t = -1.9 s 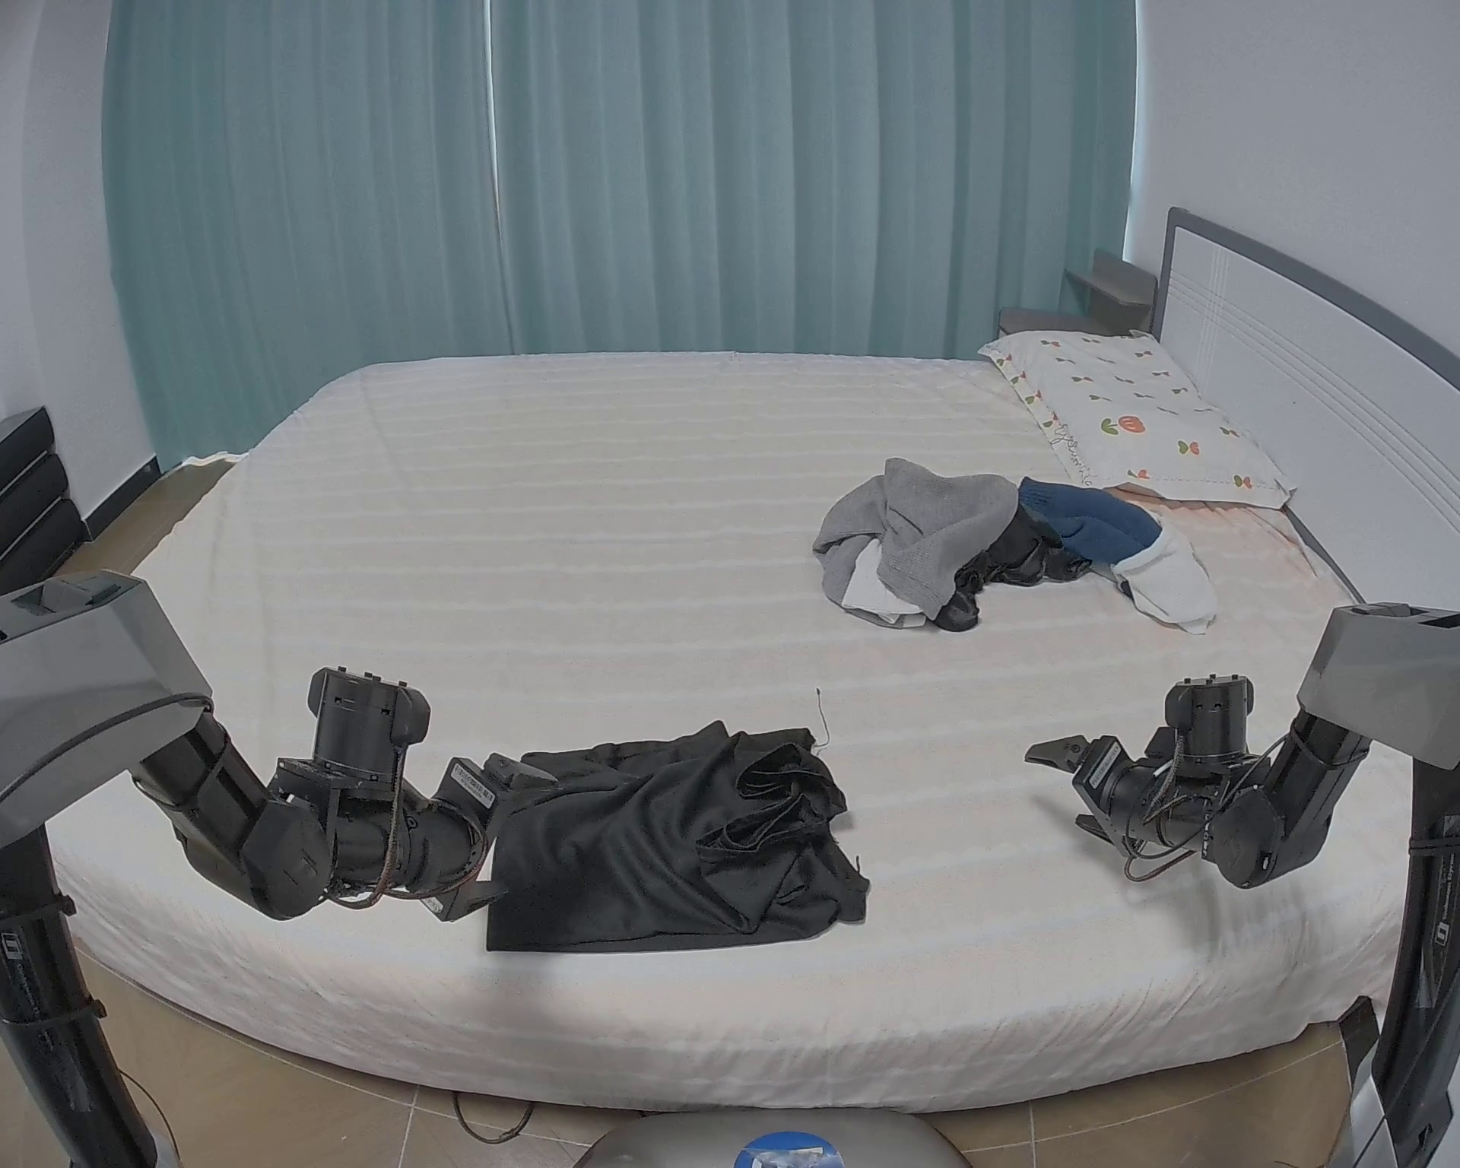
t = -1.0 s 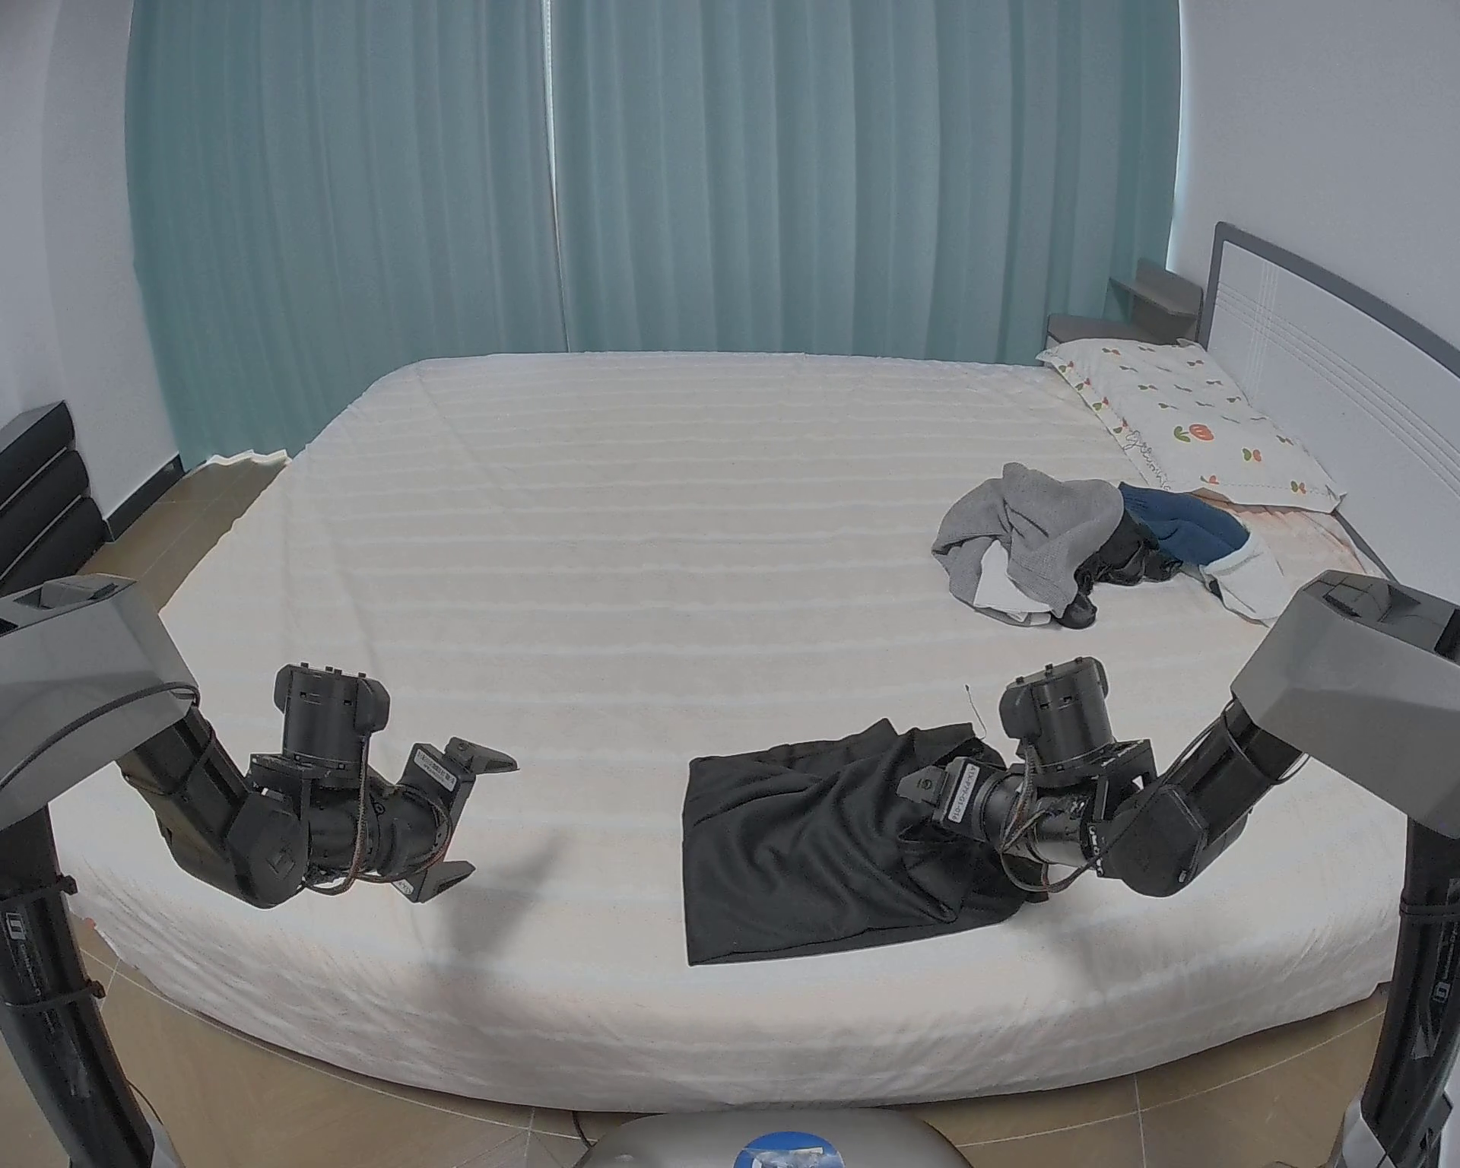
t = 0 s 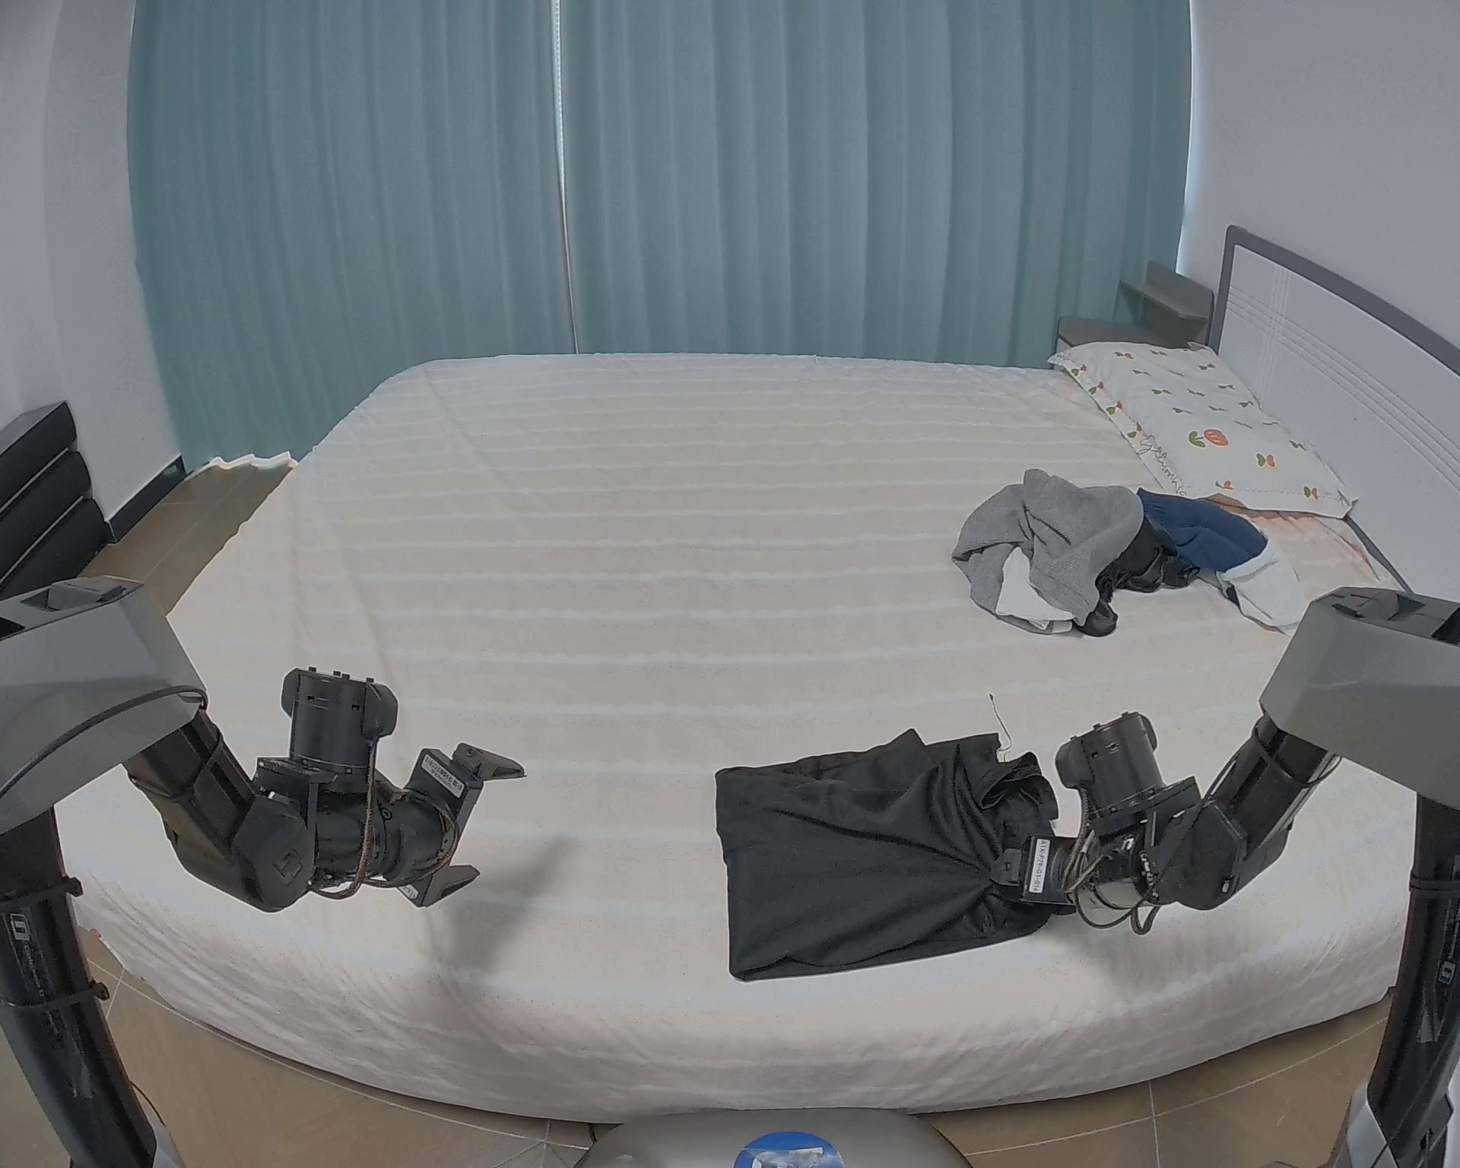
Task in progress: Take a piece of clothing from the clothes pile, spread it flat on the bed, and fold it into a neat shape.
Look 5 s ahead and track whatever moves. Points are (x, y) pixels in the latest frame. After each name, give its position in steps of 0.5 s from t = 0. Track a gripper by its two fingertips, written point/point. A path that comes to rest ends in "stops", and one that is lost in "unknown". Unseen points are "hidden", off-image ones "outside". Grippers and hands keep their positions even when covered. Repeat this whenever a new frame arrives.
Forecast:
robot's right gripper: (1002, 860)/(1097, 870) (1045, 855)/(1128, 876) (1089, 846)/(1166, 866) (1060, 745)/(1126, 782) (996, 709)/(1047, 762) (1028, 721)/(1030, 724) (1044, 722)/(1046, 725) (1038, 684)/(1082, 743) (1046, 791)/(1093, 845) (1060, 849)/(1093, 878) (1093, 896)/(1096, 898)

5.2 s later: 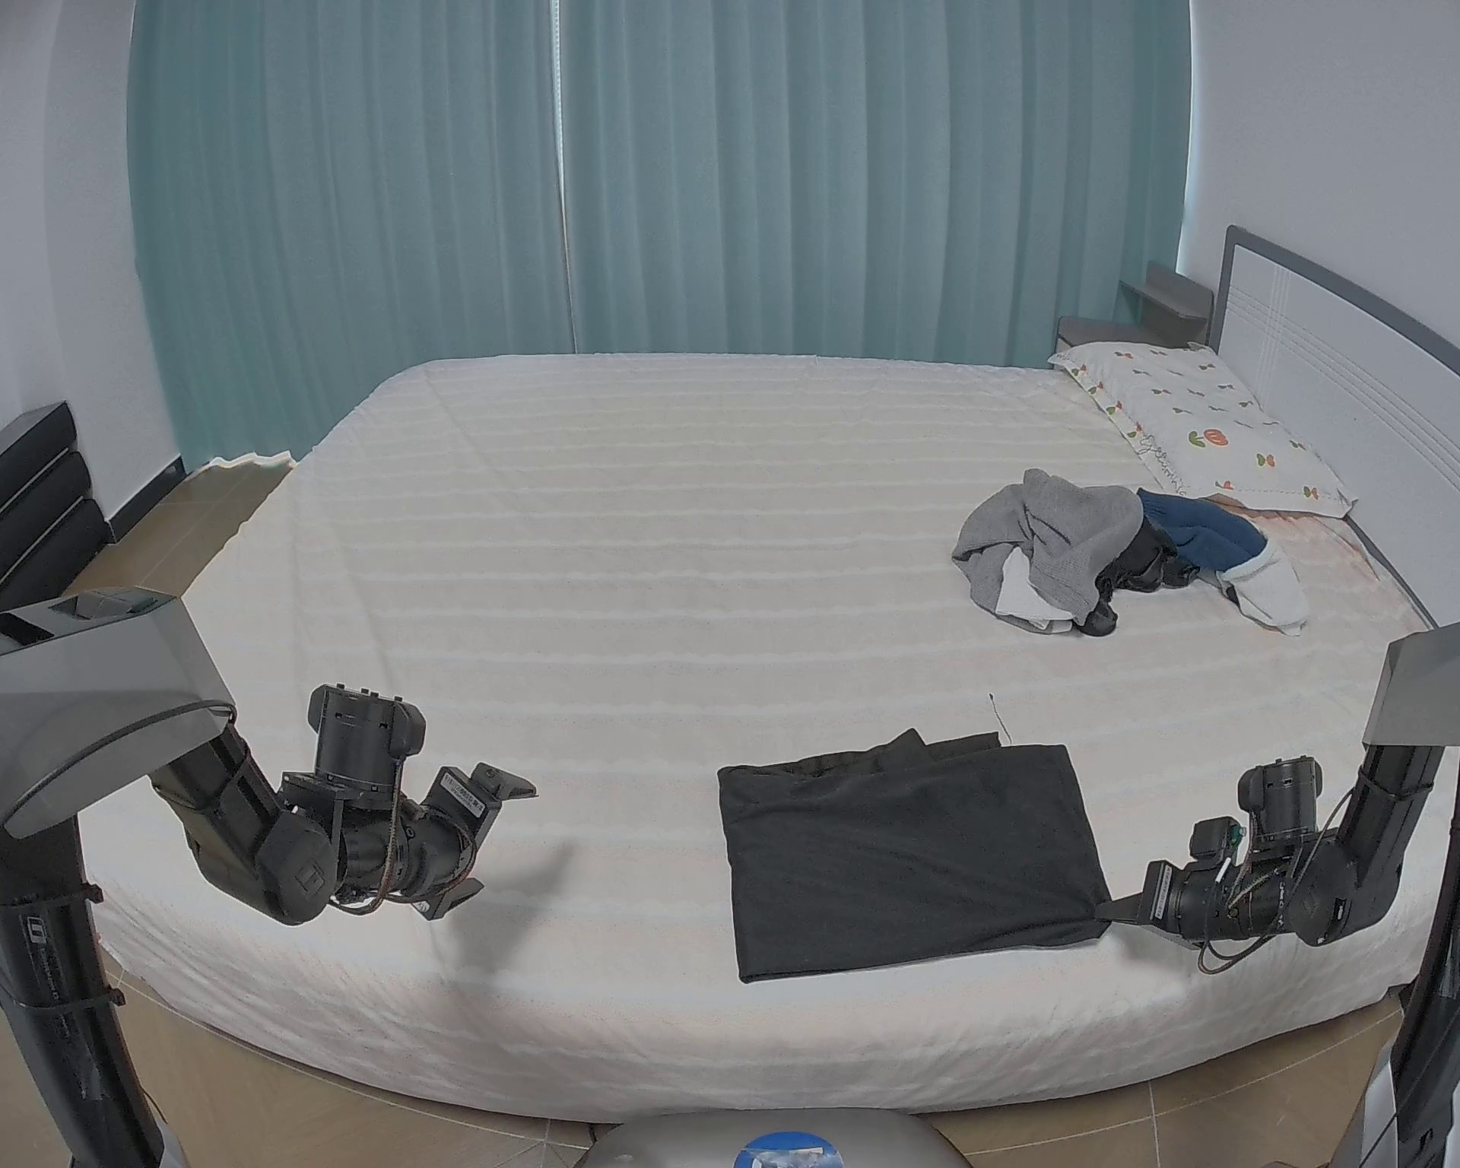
black garment: (910, 858) (910, 858) (910, 858) (892, 863) (872, 869) (843, 871) (767, 875) (751, 882) stops
robot's left gripper: (480, 883)/(531, 793) (480, 883)/(531, 793) (481, 880)/(532, 790) (482, 879)/(532, 788) (481, 877)/(531, 787) (501, 875)/(553, 785) (509, 856)/(564, 767) (521, 810)/(593, 744) (538, 808)/(608, 745) (554, 781)/(558, 778) (547, 777)/(551, 773)
robot's right gripper: (1101, 902)/(1104, 904) (1080, 867)/(1122, 889) (1063, 729)/(1101, 786) (1030, 710)/(1072, 764) (1014, 722)/(1057, 774) (1014, 730)/(1057, 782) (982, 735)/(1028, 791) (925, 730)/(977, 784) (883, 724)/(937, 777) (888, 728)/(942, 781) (878, 740)/(933, 784)

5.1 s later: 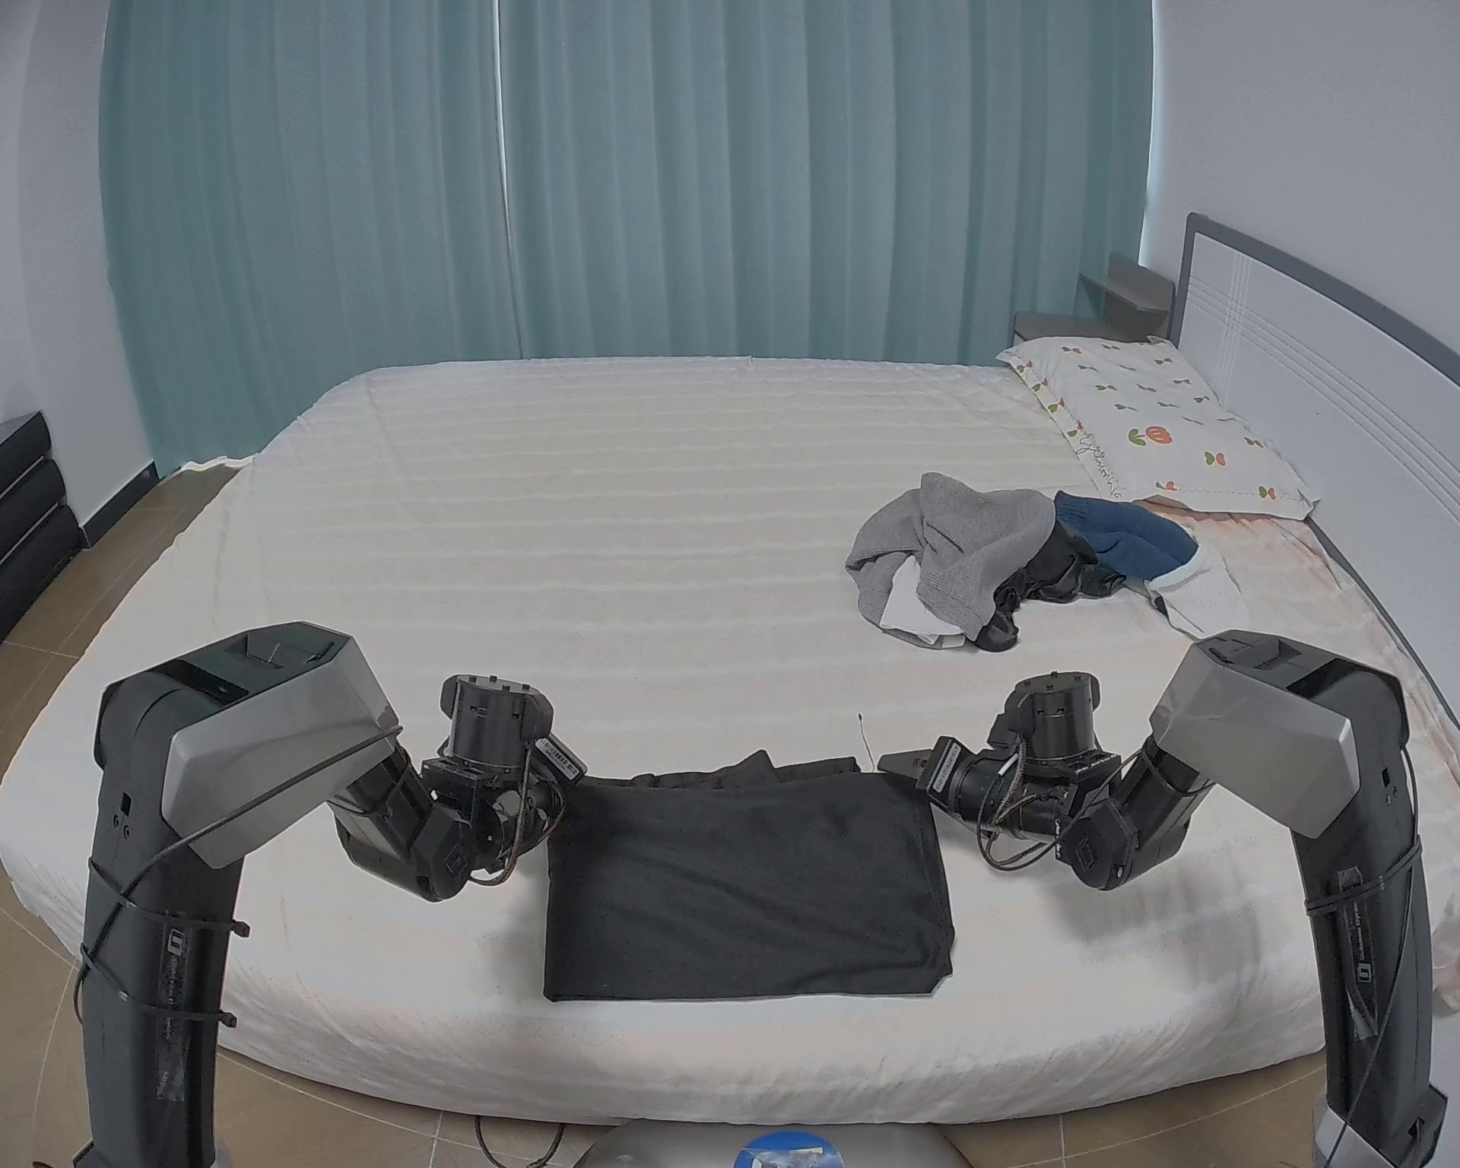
black garment: (751, 883) (749, 878) (748, 876) (748, 876) (749, 876) (753, 878) (753, 877) (752, 865) (751, 829) stops
robot's left gripper: (547, 777)/(551, 773) (547, 781)/(550, 777) (546, 783)/(549, 779) (518, 814)/(580, 745) (514, 807)/(565, 728) (514, 807)/(565, 727) (522, 826)/(575, 747) (524, 830)/(578, 750) (522, 835)/(589, 769) (538, 841)/(615, 793) (560, 848)/(628, 808)
robot's right gripper: (884, 751)/(925, 781) (911, 739)/(915, 742) (910, 736)/(914, 739) (895, 742)/(953, 791) (937, 924)/(941, 925) (946, 925)/(953, 926) (938, 835)/(995, 874) (964, 767)/(1008, 824) stops

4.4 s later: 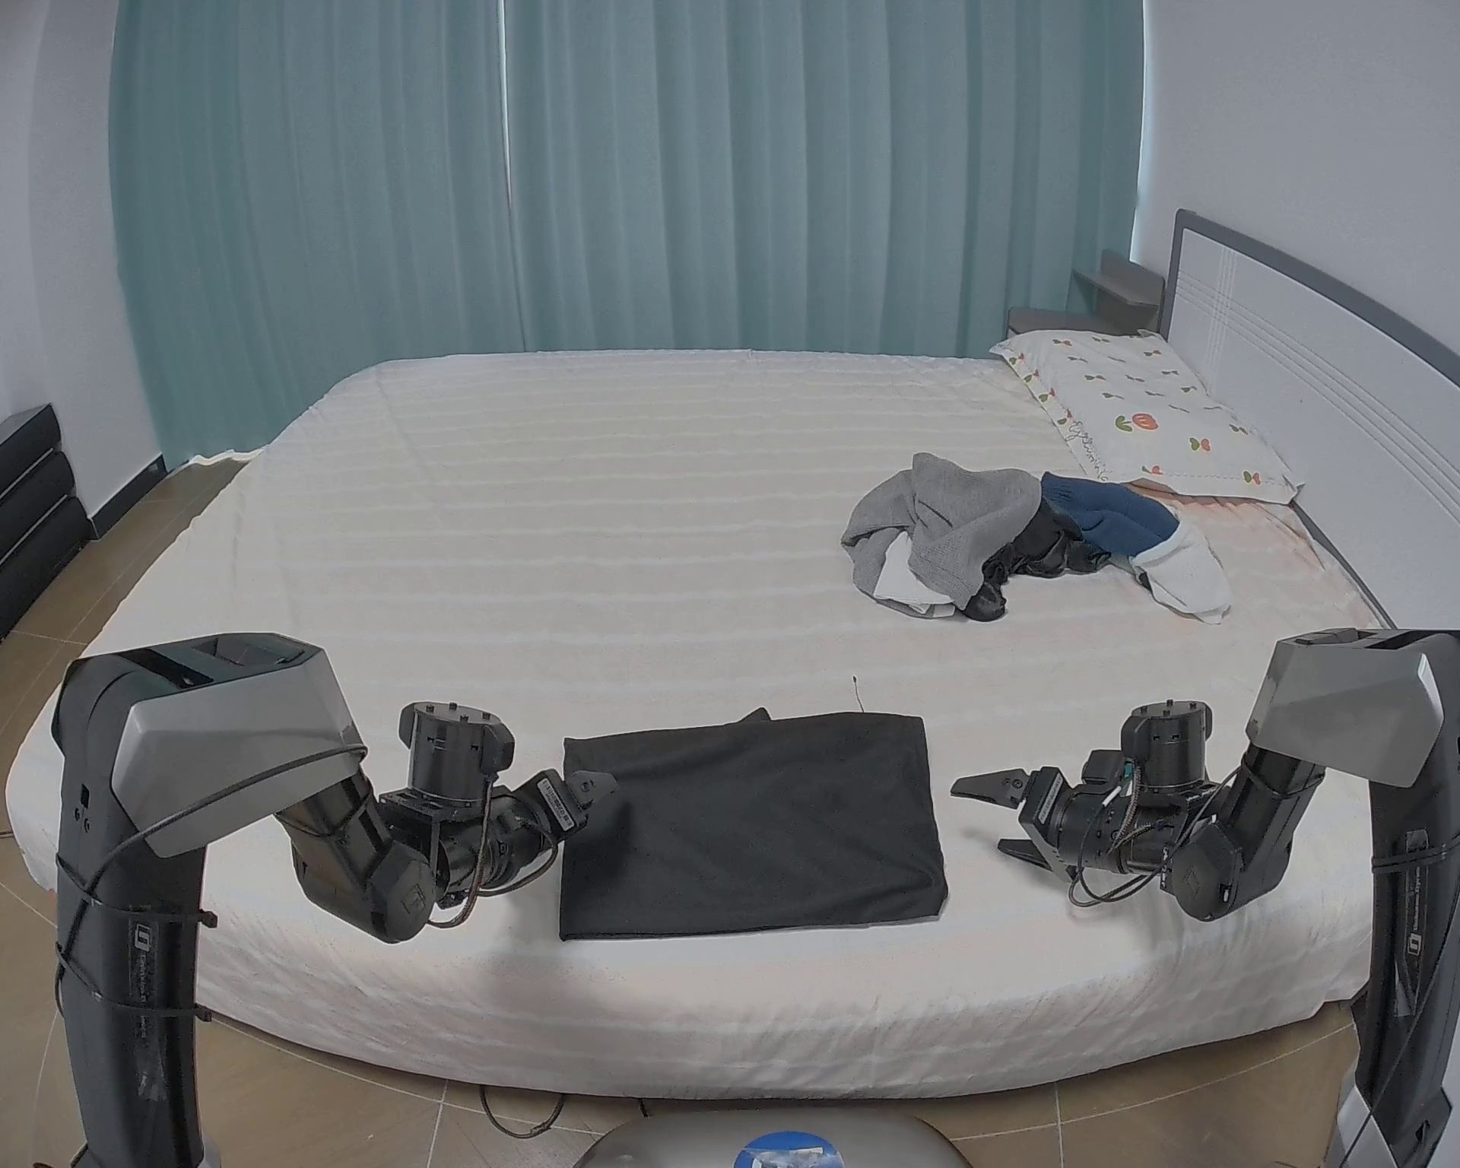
black garment: (751, 826) (751, 826) (750, 826) (749, 826) (755, 829) (757, 834) (758, 841) (761, 847) (770, 855) (776, 864) (780, 874)
robot's left gripper: (533, 834)/(609, 784) (555, 849)/(632, 803) (587, 837)/(593, 834) (581, 832)/(586, 829) (576, 835)/(581, 831) (570, 835)/(575, 832) (569, 838)/(574, 834) (568, 843)/(573, 840) (578, 855)/(583, 851) (593, 863)/(598, 860) (555, 893)/(637, 847)
robot's right gripper: (958, 777)/(1003, 832) (956, 774)/(1001, 830) (956, 775)/(1001, 831) (957, 775)/(1001, 830) (957, 774)/(1002, 830) (957, 774)/(1002, 830) (956, 774)/(1001, 830) (939, 774)/(986, 829) (920, 776)/(972, 830) stops

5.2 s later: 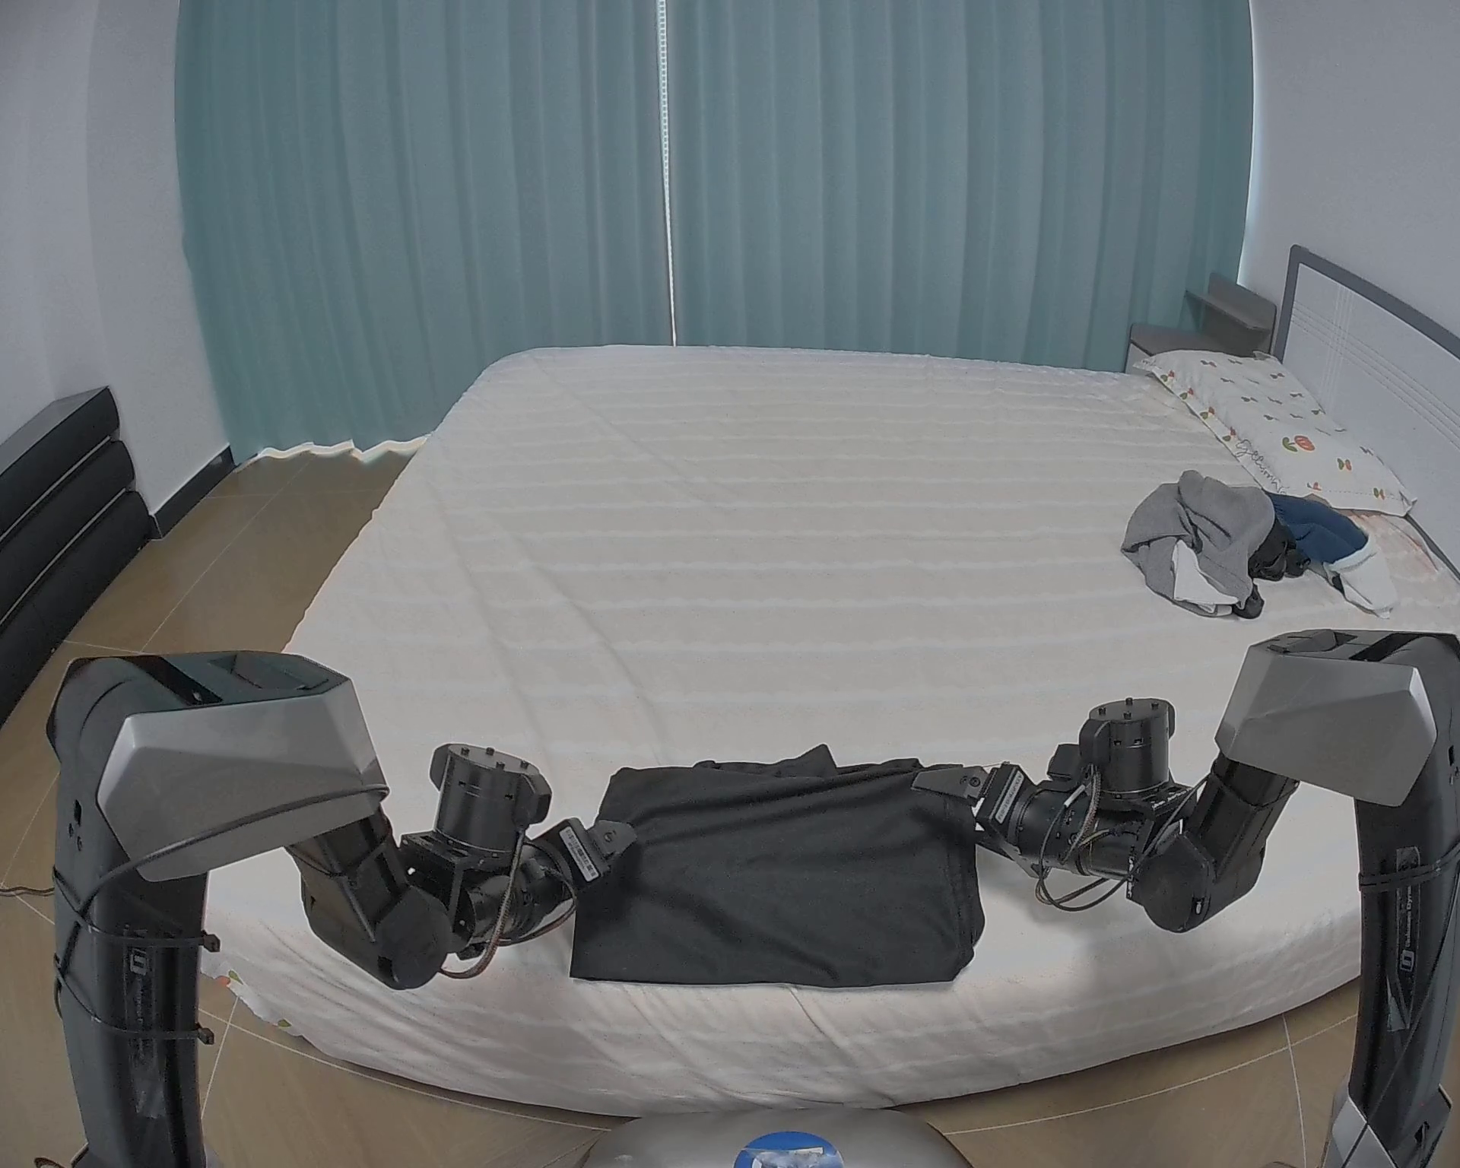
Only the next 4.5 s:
robot's left gripper: (541, 884)/(623, 834) (478, 820)/(557, 760) (376, 733)/(459, 664) (190, 672)/(288, 621) (26, 733)/(121, 723) outside outside/(46, 940) (48, 951)/(153, 1012) (74, 963)/(176, 1034) (68, 972)/(170, 1026)
robot's right gripper: (922, 771)/(975, 824) (952, 739)/(1018, 787) (1038, 677)/(1115, 721) (1240, 658)/(1318, 667) (1363, 841)/(1440, 807) (1429, 951)/outside (1433, 959)/outside (1394, 959)/outside (1376, 976)/(1452, 928) (1375, 978)/(1452, 928)

